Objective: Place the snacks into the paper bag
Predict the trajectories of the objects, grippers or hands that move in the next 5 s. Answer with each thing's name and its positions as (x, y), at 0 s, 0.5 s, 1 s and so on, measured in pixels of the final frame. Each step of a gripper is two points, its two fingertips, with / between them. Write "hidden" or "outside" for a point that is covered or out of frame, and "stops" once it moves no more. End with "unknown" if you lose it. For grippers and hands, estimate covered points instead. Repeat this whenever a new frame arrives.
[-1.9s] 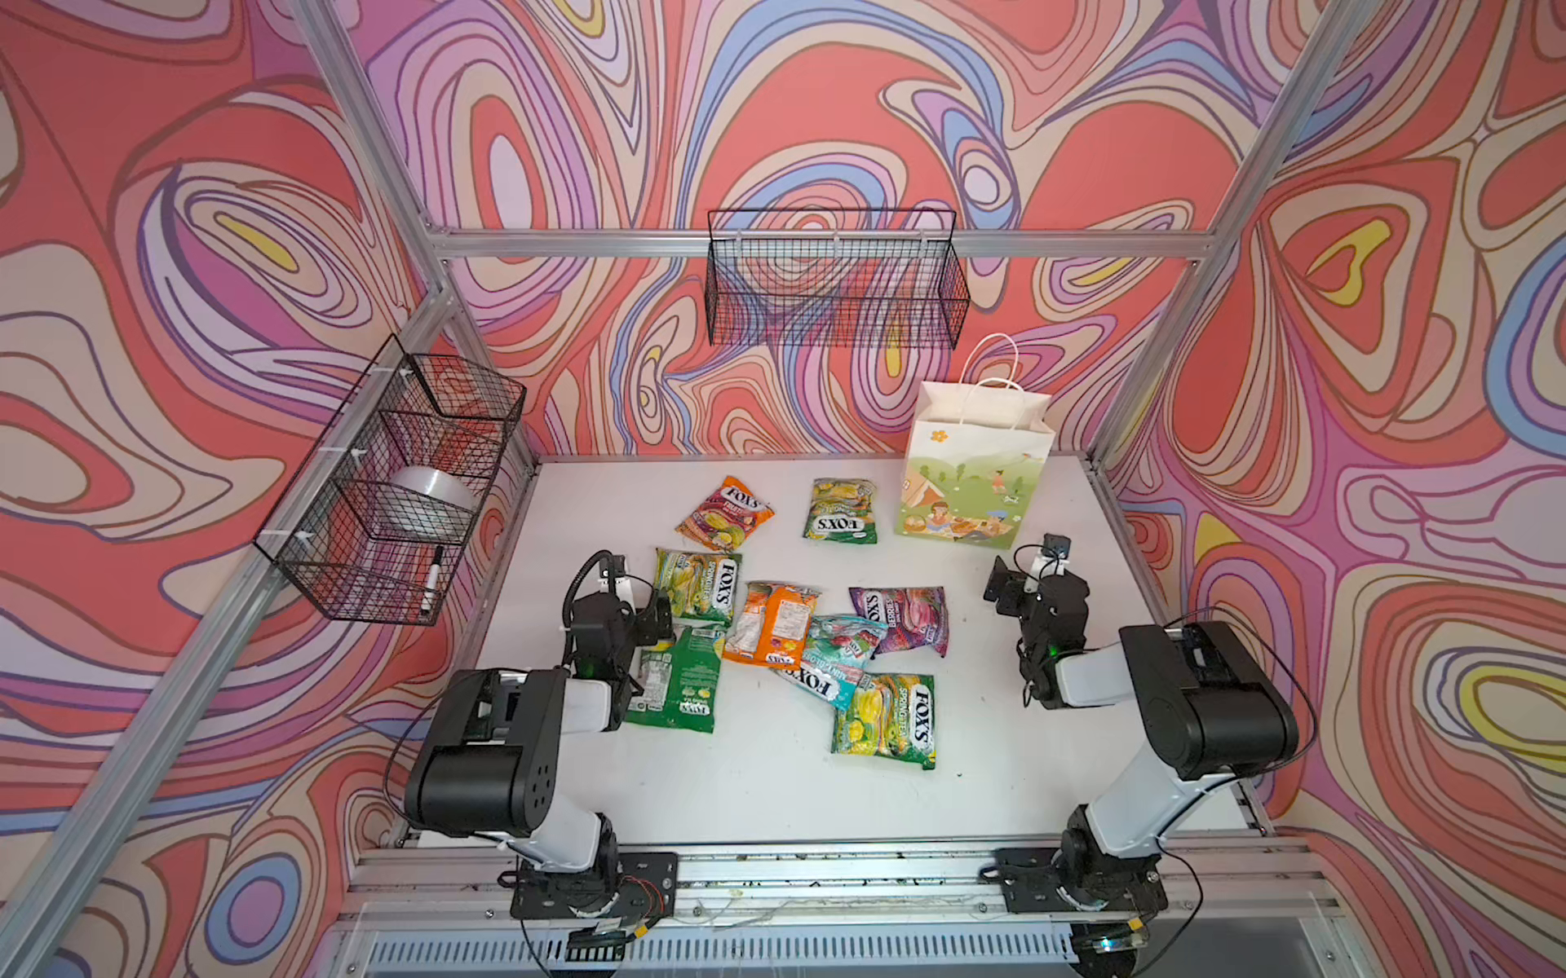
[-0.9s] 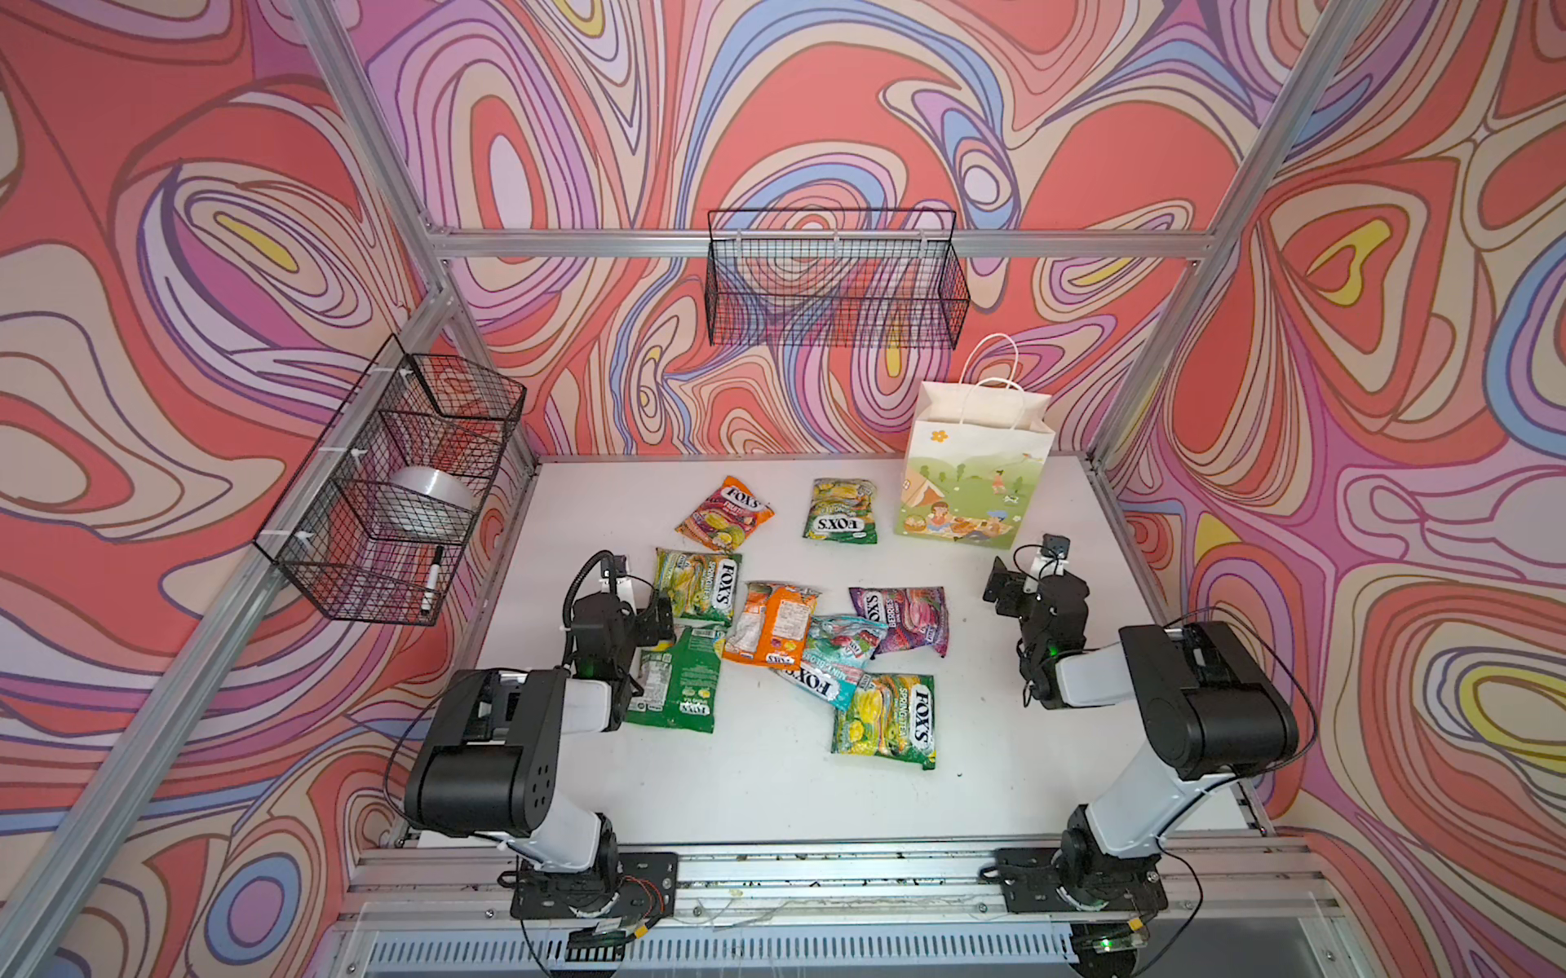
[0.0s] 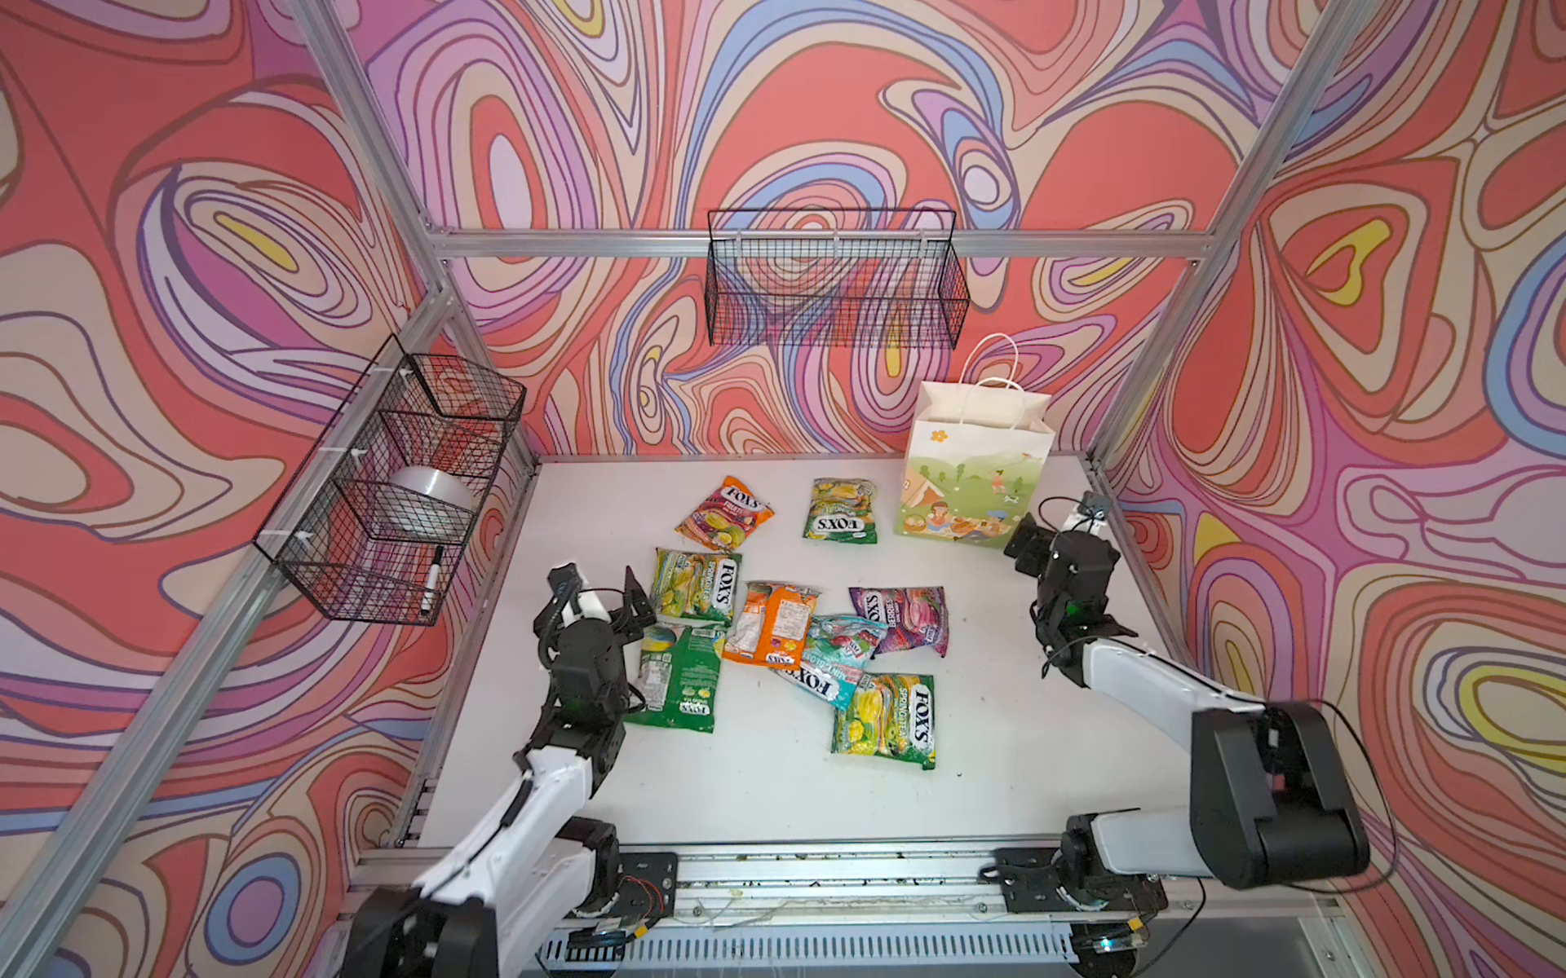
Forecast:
floral paper bag: (974, 465) (974, 465) (974, 465) (974, 465) (974, 465) (973, 465) (982, 470) (1029, 472) (1037, 546) (1014, 583) (1025, 574)
robot's left gripper: (560, 592)/(625, 570) (538, 592)/(604, 556) (589, 611)/(656, 592) (599, 615)/(664, 597) (601, 616)/(666, 599) (599, 617)/(665, 599) (602, 617)/(666, 599) (603, 618)/(667, 600) (608, 619)/(671, 603) (611, 619)/(674, 604) (677, 605)/(725, 605)
robot's right gripper: (1028, 514)/(1086, 534) (1060, 452)/(1093, 502) (1023, 426)/(1031, 484) (1012, 437)/(1013, 476) (997, 394)/(999, 438) (979, 427)/(981, 462) (1000, 447)/(1000, 447) (1070, 446)/(1070, 446) (1083, 523)/(1083, 523) (1047, 543)/(1058, 546) (1065, 521)/(1121, 540)

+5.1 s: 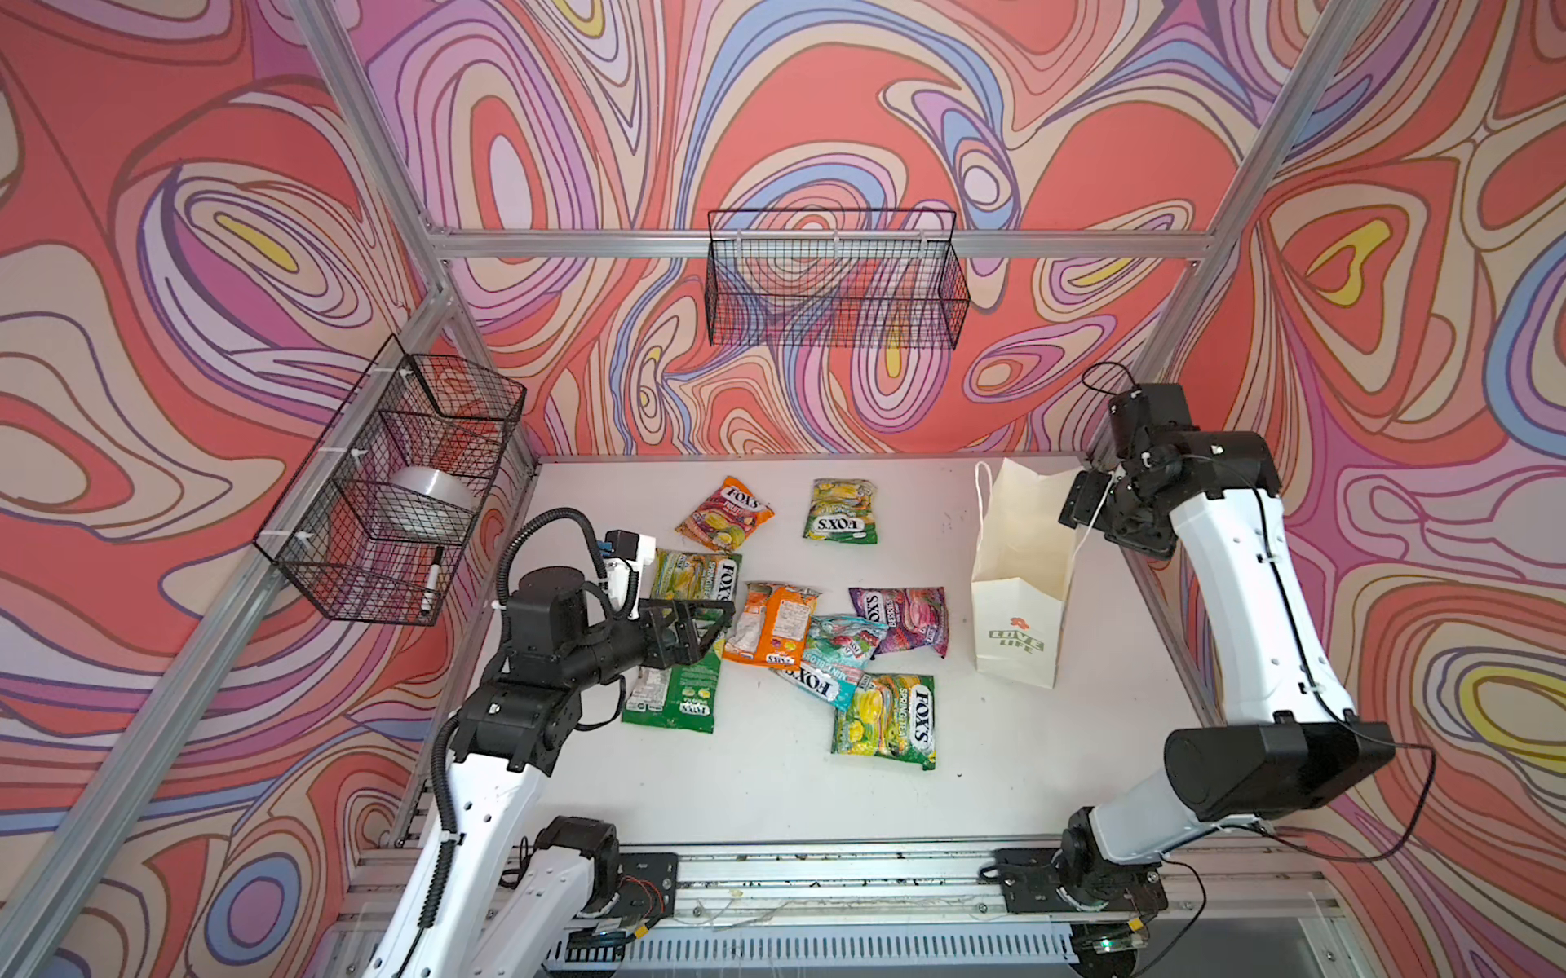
floral paper bag: (1028, 572) (1045, 608) (998, 562) (1000, 579) (1007, 581) (1021, 585) (1076, 603) (1082, 610) (1080, 610) (1091, 628) (1089, 620)
robot's right gripper: (1073, 519)/(1132, 540) (1018, 524)/(1065, 546) (1015, 496)/(1056, 521) (1004, 528)/(1042, 553) (1052, 517)/(1104, 543) (1070, 504)/(1126, 532) (1060, 531)/(1111, 561) (1116, 543)/(1167, 582) (1122, 553)/(1145, 597) (1146, 553)/(1164, 602) (1147, 590)/(1151, 605)

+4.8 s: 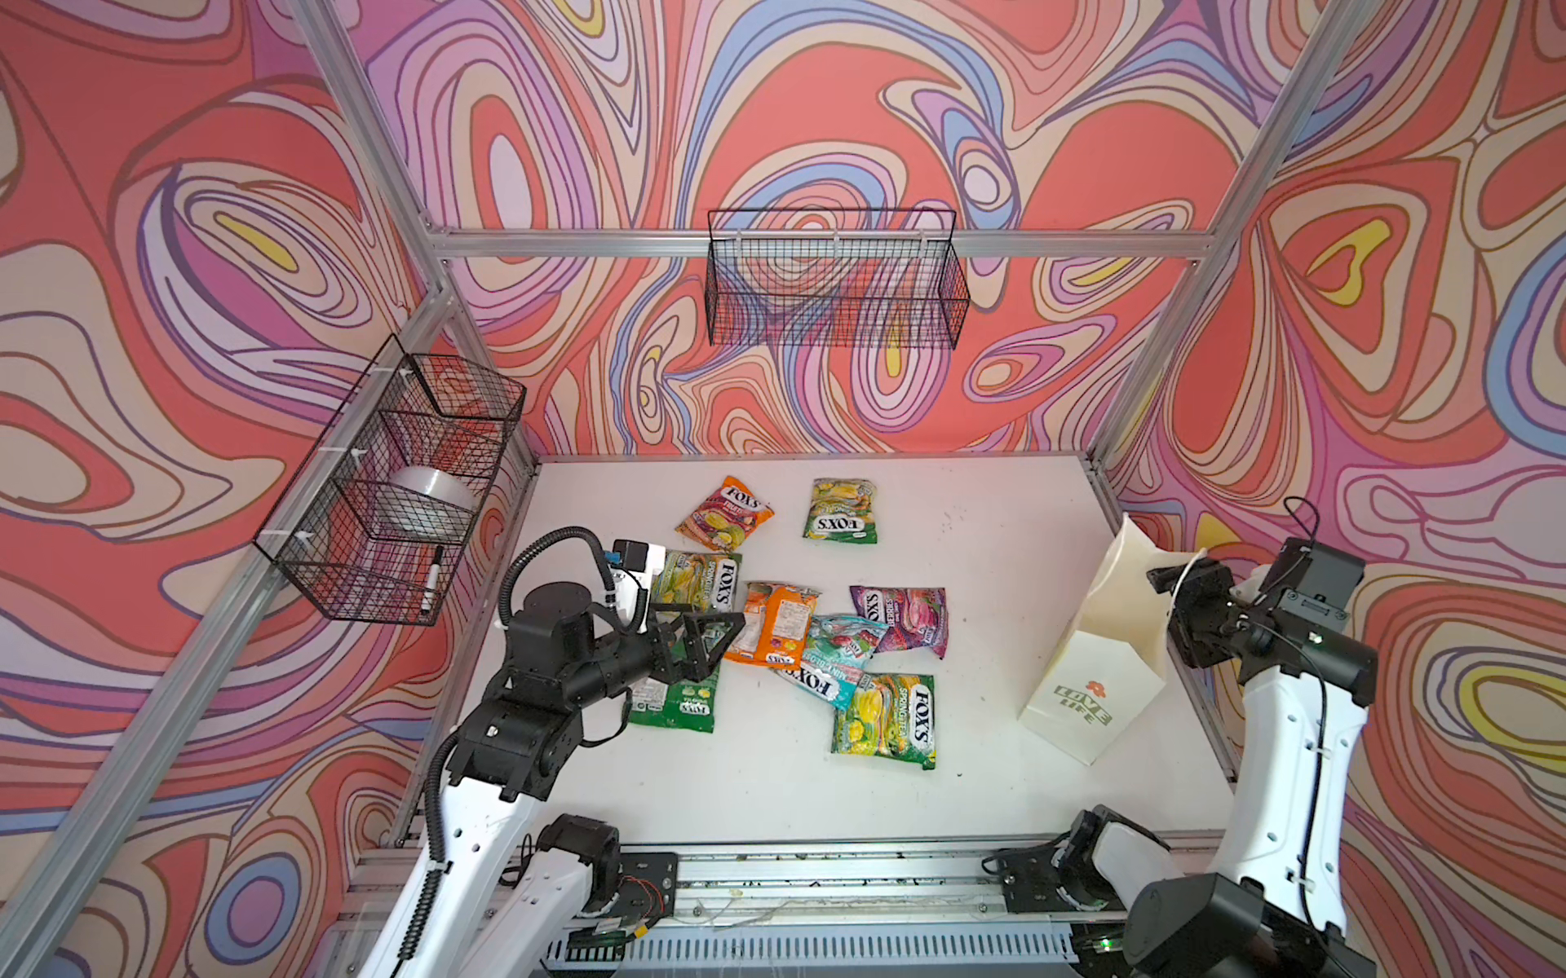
floral paper bag: (1108, 645) (1061, 583) (1034, 546) (1033, 549) (1032, 550) (1030, 551) (1027, 553) (1026, 553) (1020, 554) (1017, 575) (1013, 591)
robot's left gripper: (693, 609)/(740, 619) (689, 607)/(738, 617) (686, 606)/(736, 614) (686, 606)/(736, 614) (688, 606)/(738, 614) (689, 607)/(739, 614) (715, 597)/(753, 613) (715, 603)/(753, 620) (704, 609)/(751, 608) (628, 663)/(690, 639) (626, 698)/(685, 673)
robot's right gripper: (1151, 574)/(1167, 618) (1138, 574)/(1138, 574) (1102, 508)/(1102, 508) (1075, 506)/(1095, 524) (1079, 503)/(1091, 530) (1135, 484)/(1151, 521) (1048, 509)/(1102, 547) (1077, 519)/(1096, 533) (1076, 519)/(1076, 519) (1061, 533)/(1061, 533) (1051, 554)/(1051, 554)

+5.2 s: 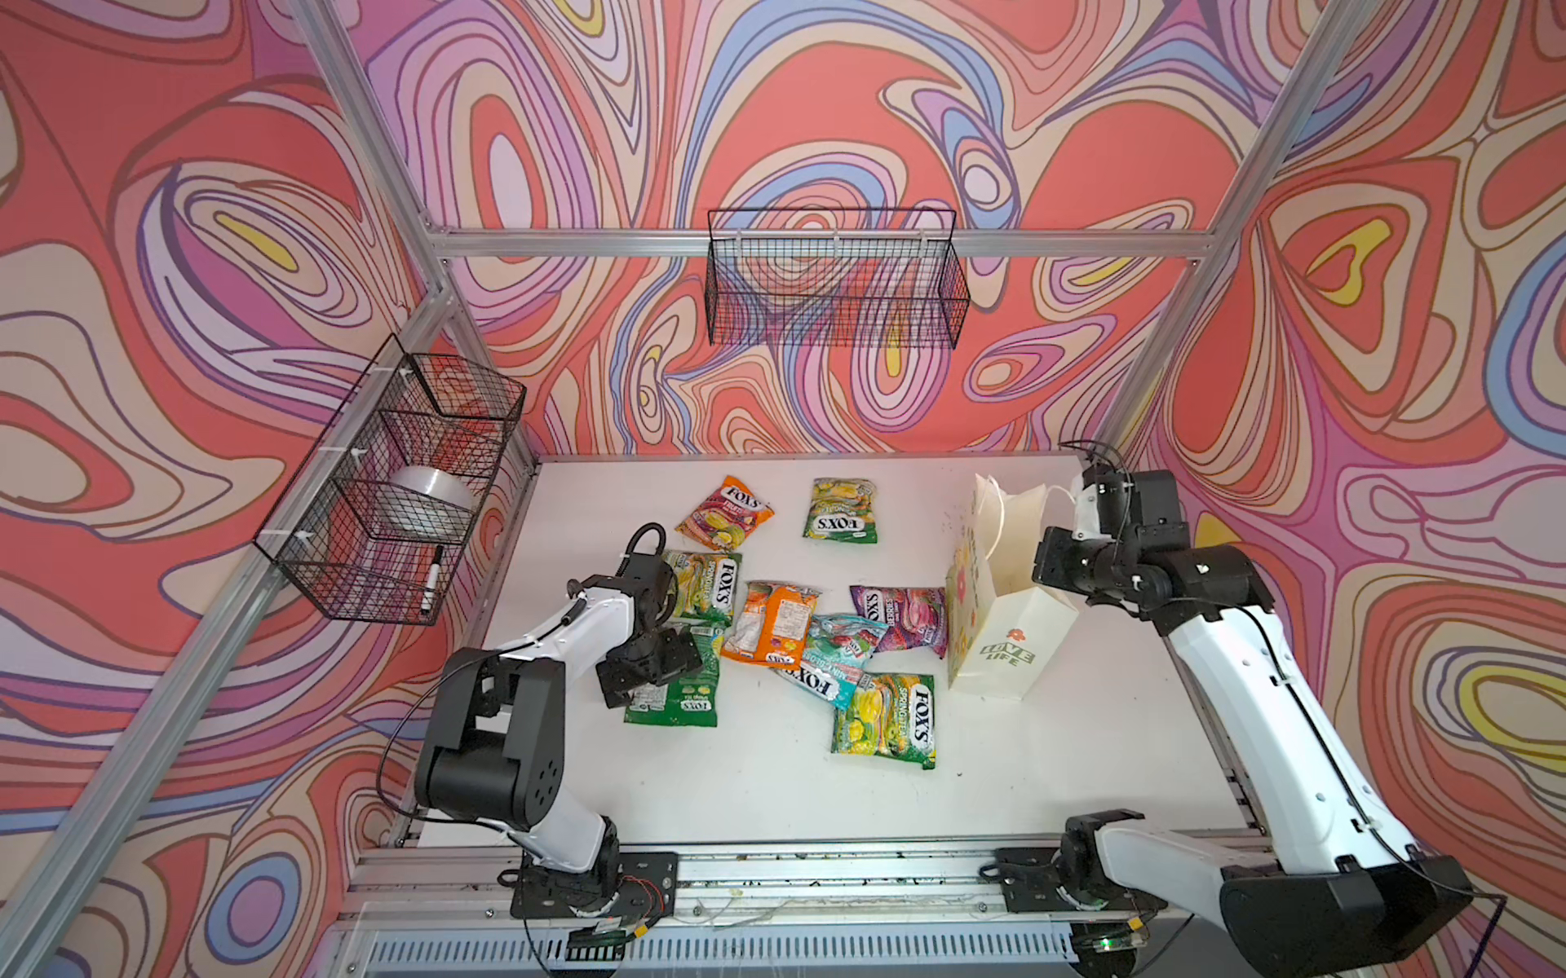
dark green snack packet: (678, 675) (680, 663) (683, 650) (719, 560) (833, 482) (923, 482) (1014, 482) (1025, 511) (1022, 527) (1011, 562) (1008, 575)
robot's left gripper: (633, 702)/(691, 677) (650, 686)/(687, 668) (658, 666)/(672, 658) (658, 611)/(669, 605) (831, 487)/(845, 485) (981, 485)/(994, 482) (1046, 482)/(1059, 477) (992, 526)/(1006, 523) (980, 527)/(995, 525) (971, 549)/(997, 548) (979, 531)/(1033, 527)

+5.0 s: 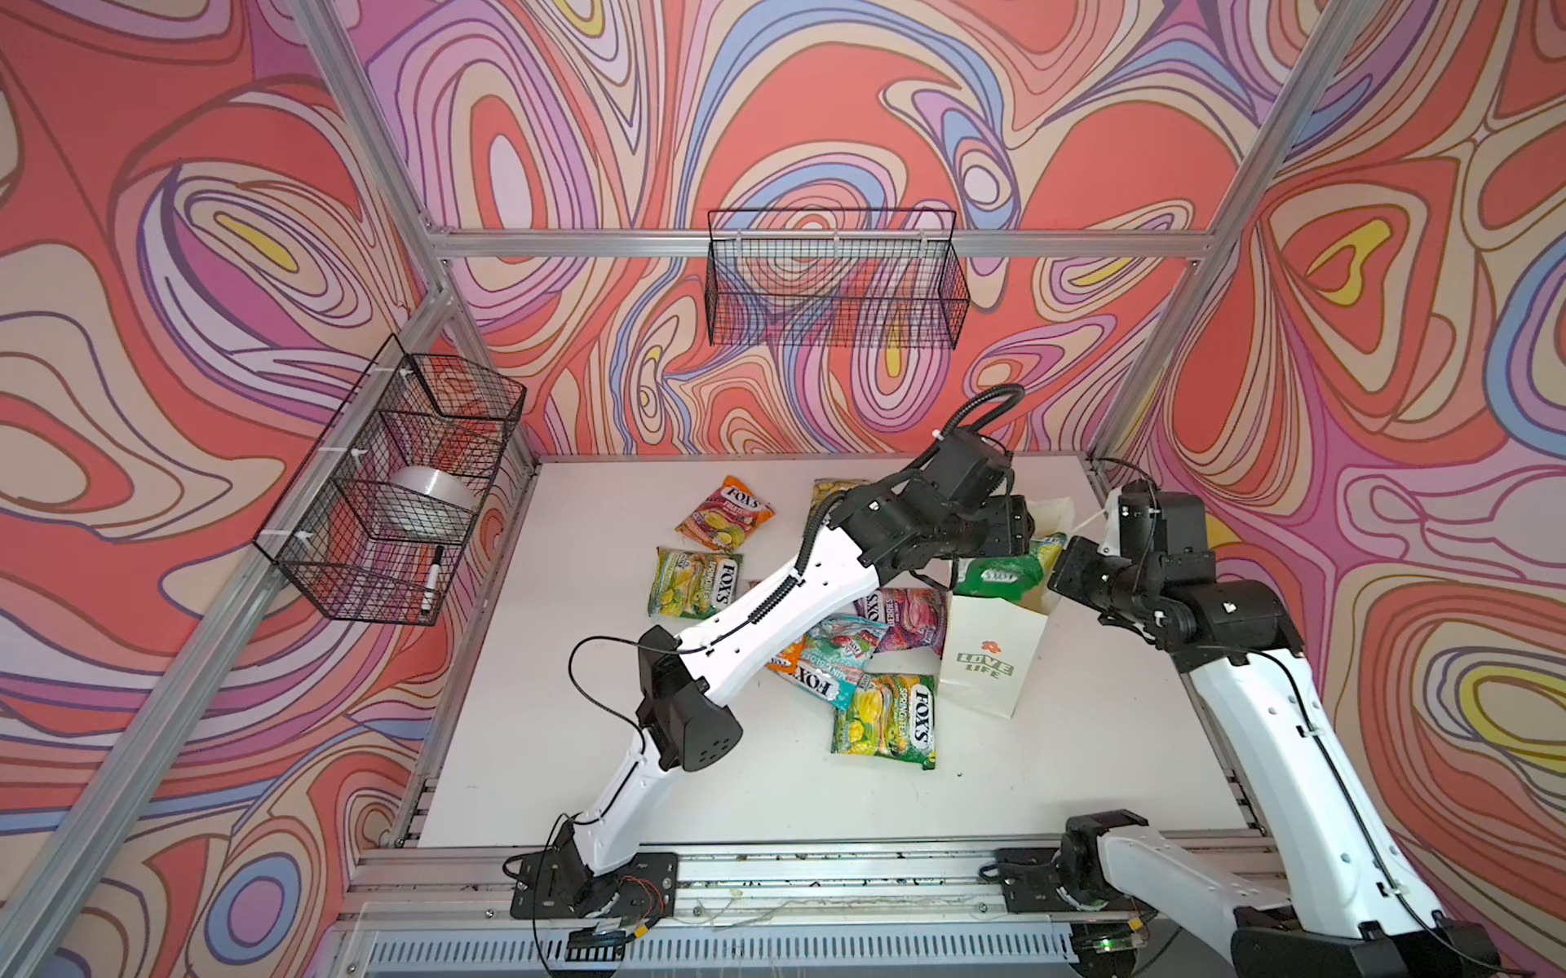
dark green snack packet: (1008, 575) hidden hidden hidden hidden (1013, 641) stops
robot's left gripper: (979, 531)/(1033, 527) (1000, 520)/(1066, 518) (906, 437)/(972, 451) (709, 523)/(779, 524) (658, 624)/(718, 606) (667, 572)/(722, 565) (678, 579)/(730, 574) (683, 584)/(715, 578) (684, 597)/(702, 590) (686, 578)/(700, 570) (684, 572)/(698, 565)

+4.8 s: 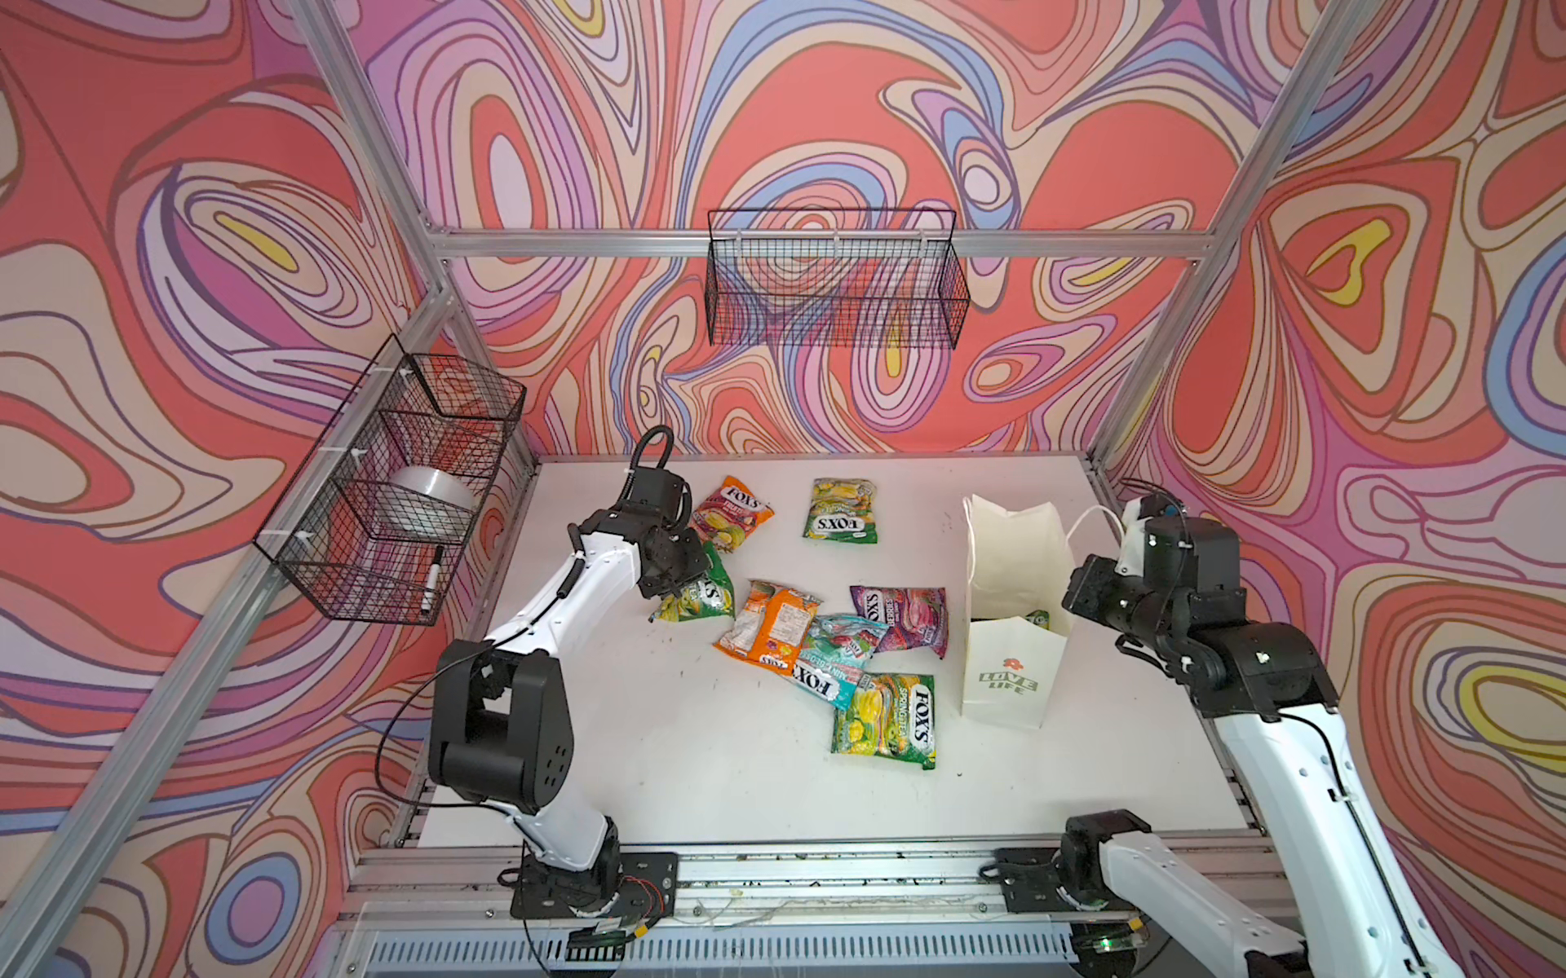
yellow-green Fox's candy packet: (695, 584) (713, 563) (739, 535) (813, 495) (905, 500) (996, 505) (1067, 508) (1051, 515) (1022, 575) (1008, 633) (1016, 644)
robot's left gripper: (685, 578)/(700, 570) (685, 557)/(700, 549) (724, 523)/(742, 518) (808, 463)/(827, 462) (977, 485)/(999, 489) (1056, 507)/(1077, 509) (1064, 471)/(1086, 472) (1028, 502)/(1042, 495) (1009, 555)/(1027, 546) (1018, 531)/(1058, 512) (1016, 498)/(1068, 495)

